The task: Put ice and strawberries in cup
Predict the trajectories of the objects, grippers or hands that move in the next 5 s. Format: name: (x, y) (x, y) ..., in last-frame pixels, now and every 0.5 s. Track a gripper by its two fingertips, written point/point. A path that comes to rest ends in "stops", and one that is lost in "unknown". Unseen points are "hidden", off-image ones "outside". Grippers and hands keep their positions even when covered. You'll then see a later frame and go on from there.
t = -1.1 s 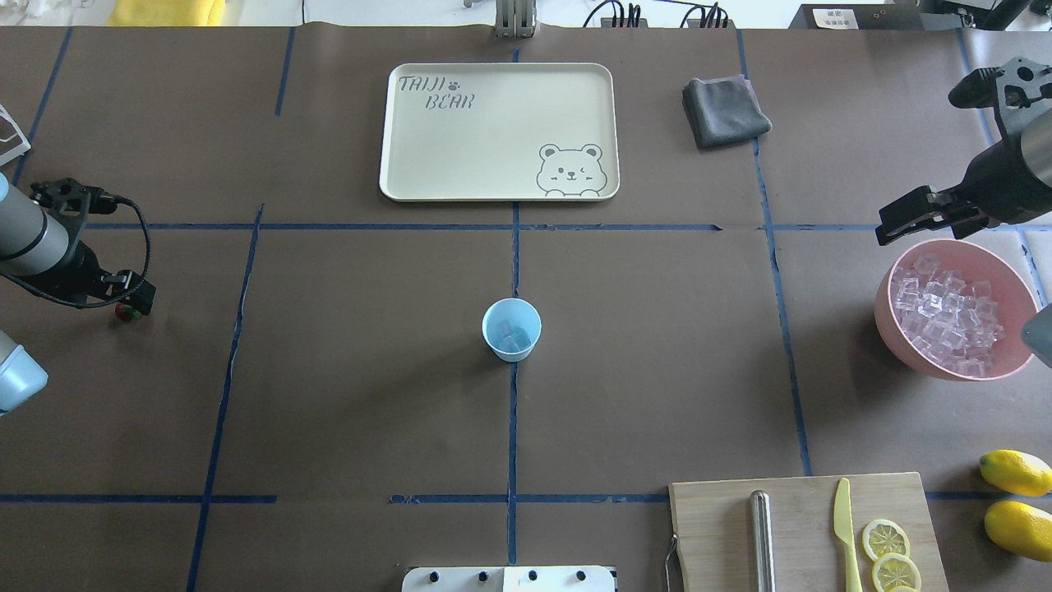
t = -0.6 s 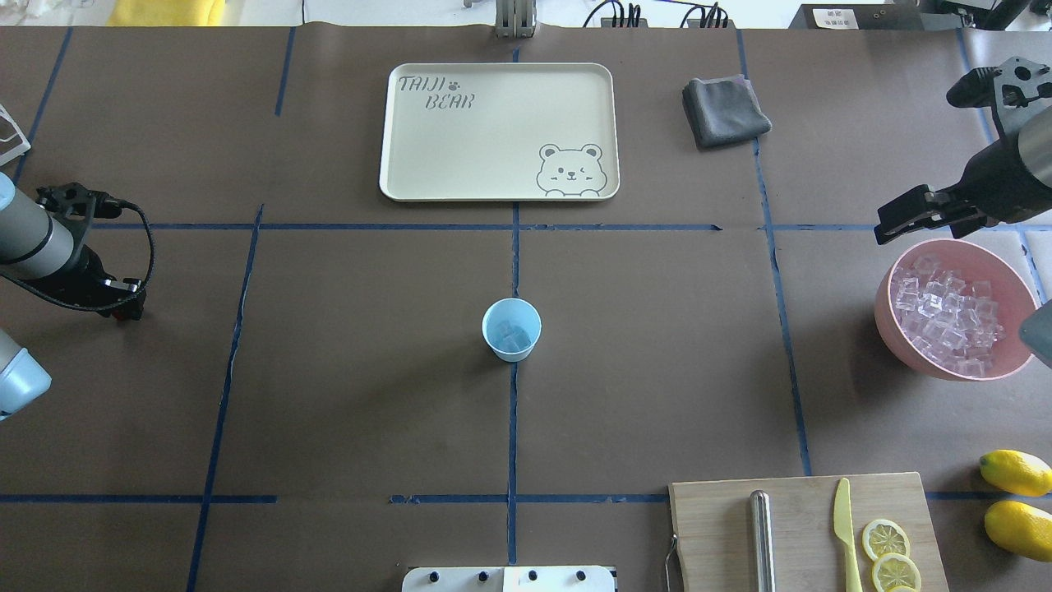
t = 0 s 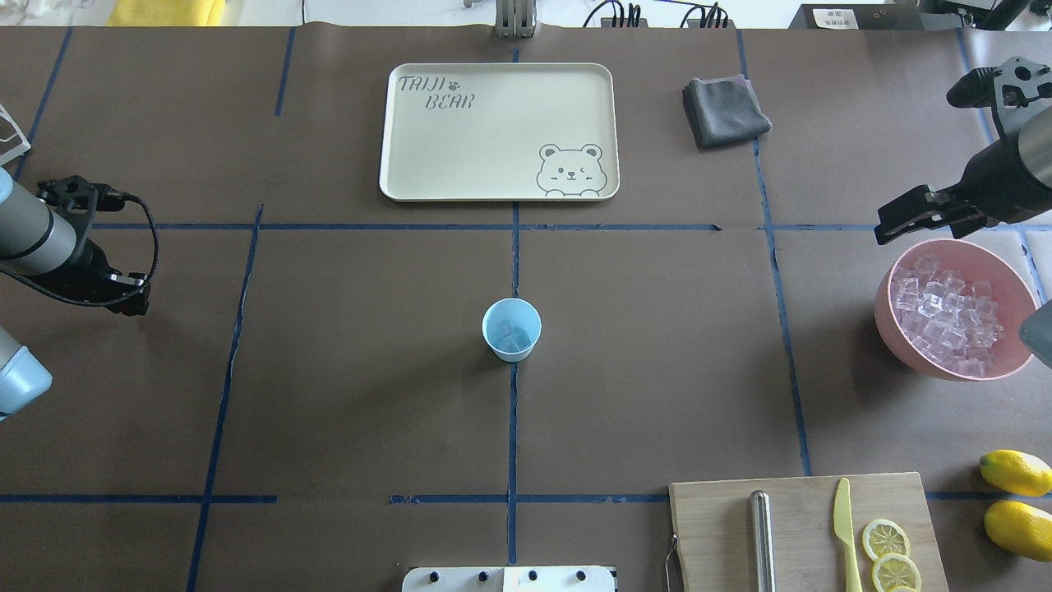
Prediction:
red strawberry: hidden hidden hidden (455, 344) hidden hidden (519, 331) (519, 338) stops
left gripper: (141, 312)/(131, 301) (271, 325)/(261, 313) (401, 337)/(391, 326) (479, 338)/(469, 327) (504, 326)/(493, 315) (529, 314)/(517, 304) (543, 309)/(522, 298) (542, 296)/(518, 283) (371, 284)/(352, 267) (232, 276)/(217, 257) outside
right gripper: (879, 240)/(883, 215) (883, 241)/(886, 216) (886, 241)/(889, 217) (888, 242)/(891, 217) (888, 242)/(891, 217) (888, 242)/(891, 217) (888, 242)/(891, 217) (891, 238)/(895, 213) (975, 207)/(974, 189) (1042, 183)/(1039, 169) outside

